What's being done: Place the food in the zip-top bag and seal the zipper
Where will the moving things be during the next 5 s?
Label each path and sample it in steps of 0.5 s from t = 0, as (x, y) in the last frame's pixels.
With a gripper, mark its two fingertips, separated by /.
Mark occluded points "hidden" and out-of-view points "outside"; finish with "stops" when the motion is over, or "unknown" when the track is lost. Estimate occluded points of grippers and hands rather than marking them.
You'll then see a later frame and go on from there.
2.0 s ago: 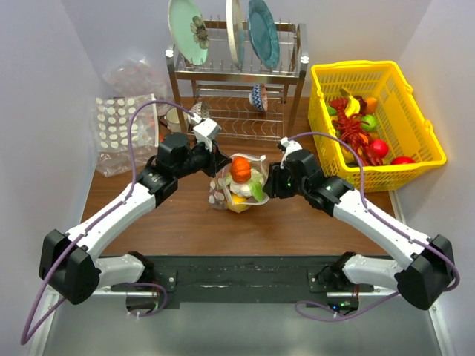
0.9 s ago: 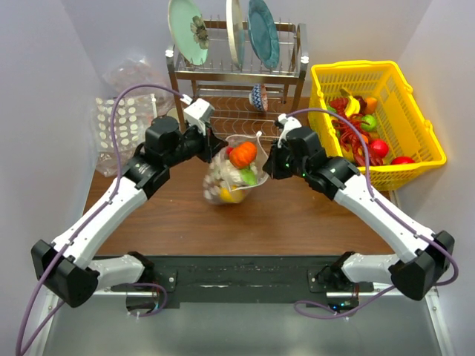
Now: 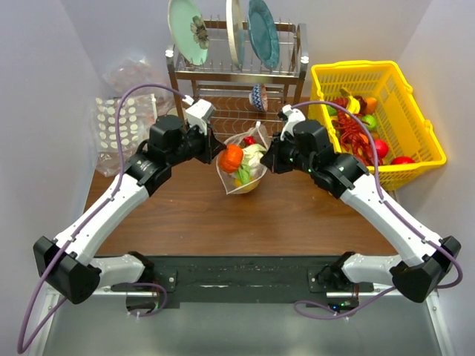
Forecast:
clear zip-top bag of toy food: (243, 161) (235, 167) (243, 173) (240, 170) (233, 178) (229, 183) (229, 183) (232, 181) (232, 181) (232, 181) (237, 177)
robot's left gripper: (226, 145)/(226, 145) (230, 143)/(230, 143) (227, 143)/(227, 143) (228, 146)/(228, 146) (228, 149)/(228, 149) (228, 149)/(228, 149) (224, 148)/(229, 151) (207, 171)/(221, 179) (209, 194)/(212, 195) (214, 184)/(214, 184) (218, 180)/(218, 180)
robot's right gripper: (262, 159)/(262, 159) (257, 158)/(257, 158) (259, 152)/(259, 152) (256, 171)/(257, 171) (251, 171)/(263, 169) (247, 174)/(257, 171) (250, 166)/(250, 166) (247, 162)/(247, 162) (247, 162)/(247, 162) (254, 156)/(254, 156) (259, 156)/(259, 156)

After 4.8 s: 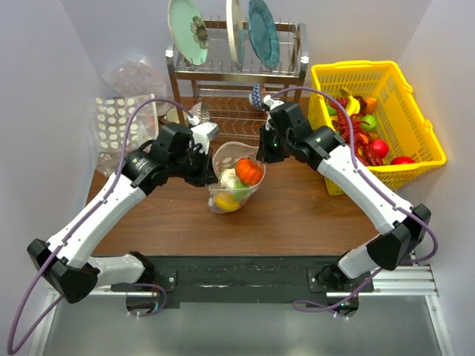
robot's left gripper: (217, 180)/(217, 180) (221, 180)/(221, 180) (224, 173)/(224, 173) (226, 177)/(226, 177) (223, 181)/(223, 181) (218, 180)/(218, 180) (209, 176)/(209, 176) (206, 174)/(206, 174) (203, 171)/(203, 171) (195, 154)/(206, 158) (221, 127)/(231, 138)
robot's right gripper: (259, 157)/(259, 157) (261, 155)/(261, 155) (264, 150)/(264, 150) (265, 144)/(265, 144) (264, 165)/(269, 165) (262, 161)/(275, 158) (267, 175)/(278, 170) (258, 174)/(266, 164) (258, 169)/(258, 169) (260, 168)/(260, 168) (257, 172)/(257, 172)

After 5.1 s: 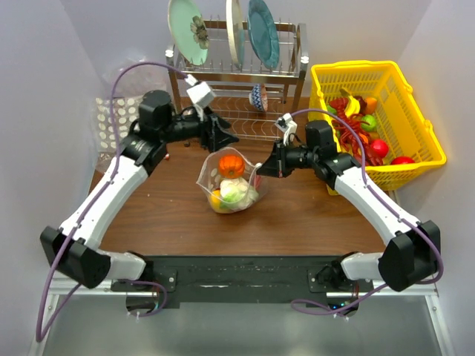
clear zip-top bag of toy food: (232, 182) (232, 183) (232, 183) (232, 183) (232, 184) (244, 187) (254, 190) (253, 191) (246, 194) stops
robot's left gripper: (232, 126)/(239, 138) (266, 152)/(268, 161) (263, 159)/(265, 168) (263, 164)/(263, 165) (261, 165)/(261, 166) (263, 166)/(263, 166) (257, 167)/(257, 168) stops
robot's right gripper: (257, 172)/(257, 172) (259, 171)/(259, 171) (259, 171)/(259, 171) (259, 172)/(259, 172) (259, 171)/(259, 171) (265, 171)/(265, 171) (289, 157)/(289, 157) (267, 165)/(278, 156) (263, 175)/(268, 162) (257, 177)/(261, 167) (257, 171)/(257, 171)

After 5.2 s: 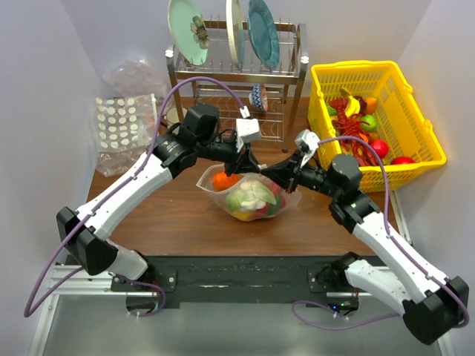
clear zip-top bag of toy food: (249, 193) (255, 188) (260, 181) (254, 183) (243, 189) (243, 197) (245, 207) (243, 206) (244, 204) (247, 208) (248, 206)
robot's left gripper: (260, 168)/(260, 168) (259, 165)/(259, 165) (256, 164)/(256, 164) (242, 169)/(242, 170) (243, 173)/(243, 173) (247, 181)/(247, 181) (246, 187)/(246, 187) (245, 186)/(245, 187) (243, 177)/(246, 187) (207, 152)/(218, 164) (203, 181)/(212, 193)
robot's right gripper: (263, 169)/(263, 169) (283, 156)/(283, 156) (304, 151)/(304, 151) (334, 149)/(334, 149) (272, 157)/(289, 147) (255, 183)/(262, 161) (255, 188)/(256, 173) (252, 193)/(252, 179) (250, 190)/(250, 190) stops

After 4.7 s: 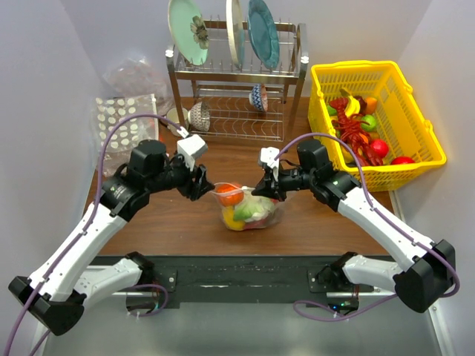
clear zip-top bag of toy food: (248, 205) (247, 207) (248, 206) (248, 206) (256, 192) (260, 185) (253, 193) (248, 200) (247, 203) (246, 203) (248, 198)
robot's left gripper: (204, 174)/(214, 185) (205, 185)/(213, 198) (209, 182)/(214, 191) (217, 190)/(217, 190) (223, 168)/(223, 168) (219, 173)/(219, 173) (207, 171)/(211, 177) (221, 165)/(227, 183) (239, 177)/(240, 192) (244, 183)/(245, 186) (243, 179)/(243, 181)
robot's right gripper: (252, 192)/(252, 192) (251, 192)/(251, 192) (251, 192)/(251, 192) (251, 192)/(251, 192) (243, 178)/(243, 178) (247, 177)/(247, 177) (249, 179)/(249, 179) (249, 184)/(249, 184) (248, 186)/(248, 186) (248, 187)/(248, 187) (251, 182)/(251, 182)

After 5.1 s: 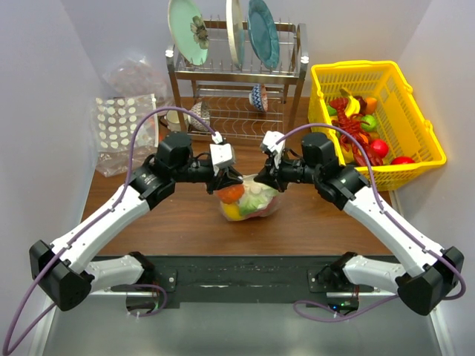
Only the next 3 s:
clear zip-top bag of toy food: (249, 197) (258, 192) (261, 187) (258, 179) (256, 171) (255, 164) (254, 159)
robot's left gripper: (242, 178)/(242, 180) (240, 178)/(240, 179) (234, 170)/(235, 171) (220, 153)/(224, 157) (194, 147)/(217, 160) (166, 162)/(193, 169) (164, 162)/(191, 169)
robot's right gripper: (255, 177)/(255, 177) (279, 167)/(279, 167) (279, 162)/(286, 157) (278, 154)/(298, 143) (285, 145)/(310, 143) (298, 160)/(323, 162) (298, 170)/(323, 170)

